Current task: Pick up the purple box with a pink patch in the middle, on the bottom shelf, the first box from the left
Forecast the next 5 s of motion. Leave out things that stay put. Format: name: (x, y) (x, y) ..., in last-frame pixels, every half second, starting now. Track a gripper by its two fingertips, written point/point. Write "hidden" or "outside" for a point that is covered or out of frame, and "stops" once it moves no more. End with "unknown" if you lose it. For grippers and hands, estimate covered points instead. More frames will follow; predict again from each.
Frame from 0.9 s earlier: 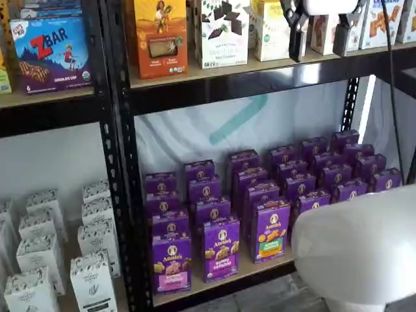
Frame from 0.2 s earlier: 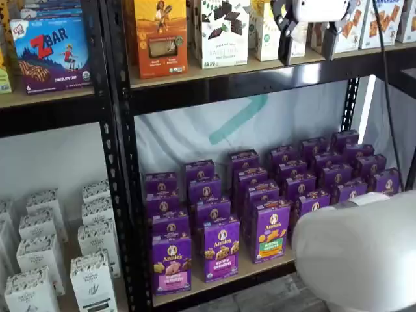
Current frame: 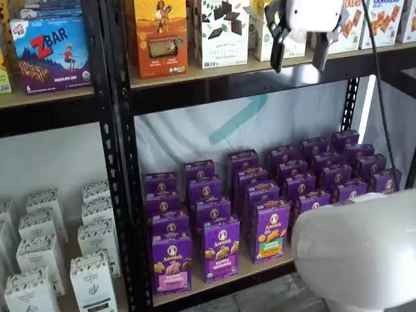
white two-finger robot gripper: (277, 72)/(320, 70) (266, 97)/(307, 95) (262, 126)/(300, 123) (261, 162)/(296, 158) (257, 194)/(290, 189) (247, 213)/(281, 207) (237, 224)/(270, 217) (227, 234)/(258, 227) (220, 239)/(251, 232) (213, 245)/(244, 238) (205, 248)/(235, 241)

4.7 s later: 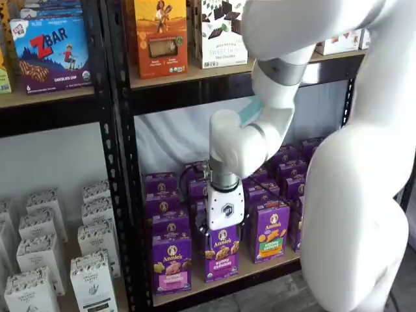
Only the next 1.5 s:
white two-finger robot gripper: (210, 249)/(240, 242) (202, 248)/(232, 241) (195, 247)/(224, 240) (187, 246)/(215, 239)

